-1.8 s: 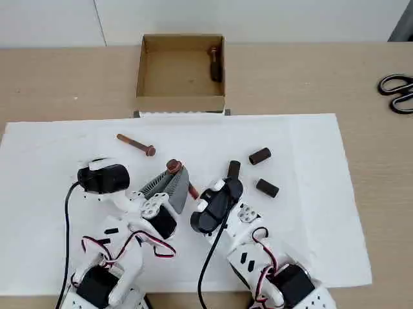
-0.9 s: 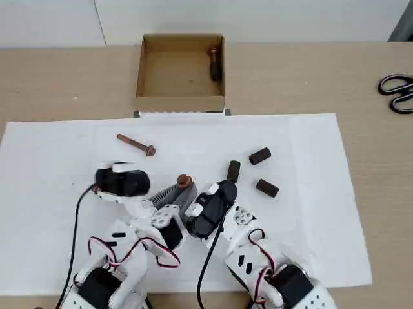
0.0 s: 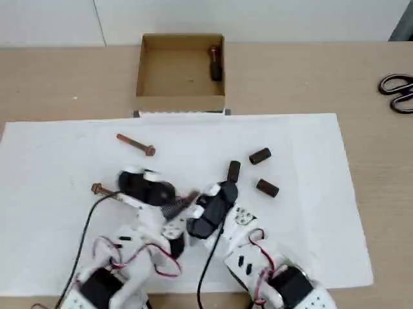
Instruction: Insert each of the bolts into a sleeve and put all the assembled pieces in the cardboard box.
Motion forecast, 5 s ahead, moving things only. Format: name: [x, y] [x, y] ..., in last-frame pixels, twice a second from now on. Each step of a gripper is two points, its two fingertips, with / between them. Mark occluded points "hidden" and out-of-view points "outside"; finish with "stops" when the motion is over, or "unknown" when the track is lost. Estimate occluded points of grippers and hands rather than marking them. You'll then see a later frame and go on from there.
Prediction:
copper flange bolt: [197, 203] [199, 205] [214, 191] [223, 141] [217, 77] hidden hidden hidden [205, 71] stops
left gripper: [190, 196]/[199, 201] [181, 185]/[203, 223] [160, 173]/[170, 175] [145, 170]/[151, 170] [144, 174]/[149, 174] stops
right gripper: [197, 210]/[208, 200] [197, 211]/[209, 200] [213, 199]/[225, 190] [221, 152]/[233, 144] [214, 87]/[227, 83] [203, 78]/[215, 74] [196, 80]/[212, 75] [197, 84]/[217, 78] [203, 97]/[223, 93] [214, 135]/[237, 132] [219, 165]/[242, 165]

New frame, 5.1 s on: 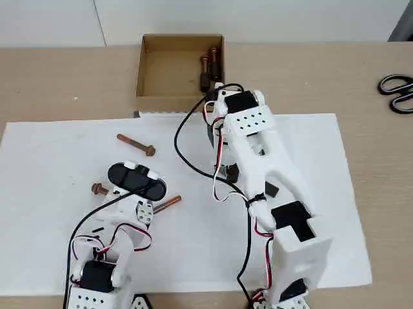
left gripper: [143, 174]/[148, 175] [143, 174]/[148, 175] [143, 174]/[148, 175] [143, 174]/[148, 175] [123, 170]/[128, 170] [105, 156]/[112, 156] [95, 149]/[102, 147] [92, 174]/[102, 166] [95, 195]/[112, 178] [95, 202]/[113, 182] [93, 201]/[109, 184]
right gripper: [219, 170]/[243, 171] [222, 172]/[241, 173] [225, 173]/[239, 173] [221, 171]/[236, 172] [240, 158]/[255, 159] [255, 156]/[269, 158] [260, 171]/[275, 174] [273, 180]/[287, 183] [289, 181]/[303, 184] stops

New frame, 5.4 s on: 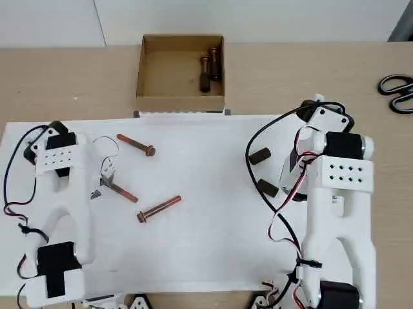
copper flange bolt: [118, 190] [117, 191] [118, 192] [119, 180] [119, 160] [119, 140] [108, 146] [117, 169] [140, 169] [166, 179] [173, 183]
dark cylindrical sleeve: hidden hidden hidden hidden hidden [292, 167] hidden hidden [205, 196] [194, 202] [192, 203]
left gripper: [94, 198]/[108, 182] [95, 192]/[108, 180] [103, 193]/[114, 184] [106, 178]/[116, 172] [108, 155]/[117, 150] [110, 131]/[119, 127] [101, 140]/[115, 140] [104, 161]/[117, 156] [128, 161]/[140, 156] [154, 170]/[166, 165] [163, 173]/[175, 169]
right gripper: [289, 180]/[303, 184] [288, 178]/[303, 182] [288, 178]/[303, 182] [287, 177]/[302, 180] [285, 175]/[301, 177] [283, 173]/[300, 174] [278, 185]/[294, 182] [243, 187]/[257, 180] [207, 200]/[219, 190] [190, 209]/[201, 197] [187, 210]/[198, 198]

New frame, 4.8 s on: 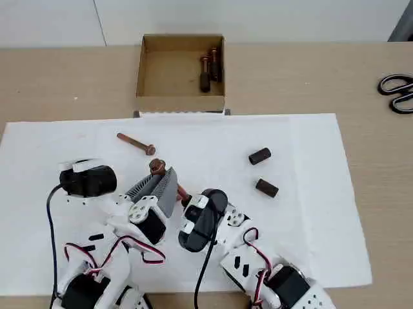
copper flange bolt: [172, 182] [176, 185] [184, 202] [186, 204] [187, 203] [185, 200] [198, 197] [215, 162] [232, 128] [240, 88] [211, 65]
dark cylindrical sleeve: [191, 203] [193, 203] hidden hidden hidden [190, 203] hidden hidden hidden [247, 104] hidden
left gripper: [161, 172]/[172, 167] [167, 174]/[178, 171] [178, 192]/[191, 191] [180, 194]/[192, 195] [180, 193]/[193, 198] [167, 187]/[190, 201] [148, 175]/[178, 181] [134, 174]/[157, 178] [121, 172]/[135, 174] [110, 171]/[117, 171] [110, 171]/[117, 171]
right gripper: [187, 211]/[198, 198] [187, 210]/[198, 198] [187, 209]/[197, 196] [187, 208]/[197, 196] [187, 209]/[198, 196] [187, 209]/[198, 196] [191, 202]/[203, 190] [209, 169]/[221, 159] [226, 135]/[240, 129] [235, 98]/[249, 94] [207, 78]/[220, 74]

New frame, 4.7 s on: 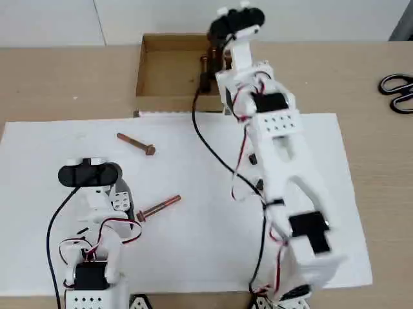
copper flange bolt: [230, 64] [199, 65] [195, 90] stops
right gripper: [225, 77]/[238, 73] [196, 79]/[208, 75] [196, 93]/[215, 86] [210, 92]/[229, 88] [226, 129]/[243, 119] [242, 165]/[258, 151] [254, 189]/[268, 173] [260, 195]/[271, 177] [263, 195]/[272, 181] [267, 186]/[275, 173] [265, 167]/[272, 155]

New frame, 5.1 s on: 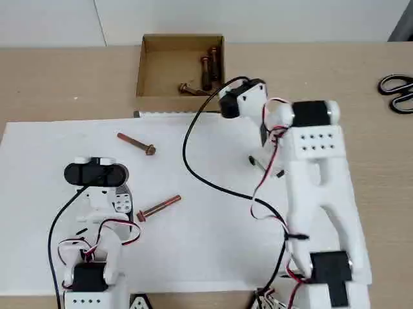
copper flange bolt: [137, 145] [137, 145] [137, 145] [137, 145] [137, 145] [137, 145] [138, 144] [143, 141] [143, 133] [144, 108] [142, 111]
left gripper: [114, 173]/[121, 173] [107, 156]/[114, 156] [114, 129]/[123, 133] [122, 130]/[127, 141] [131, 130]/[131, 150] [136, 133]/[135, 151] [140, 136]/[139, 150] [147, 137]/[146, 147] [148, 129]/[147, 139] [147, 104]/[149, 112] [141, 104]/[149, 109]
right gripper: [264, 163]/[272, 151] [285, 195]/[294, 183] [290, 209]/[299, 198] [288, 212]/[298, 201] [287, 216]/[297, 205] [286, 217]/[297, 206] [286, 217]/[297, 206] [286, 217]/[297, 206] [286, 217]/[297, 206] [289, 214]/[301, 204] [295, 202]/[310, 197]

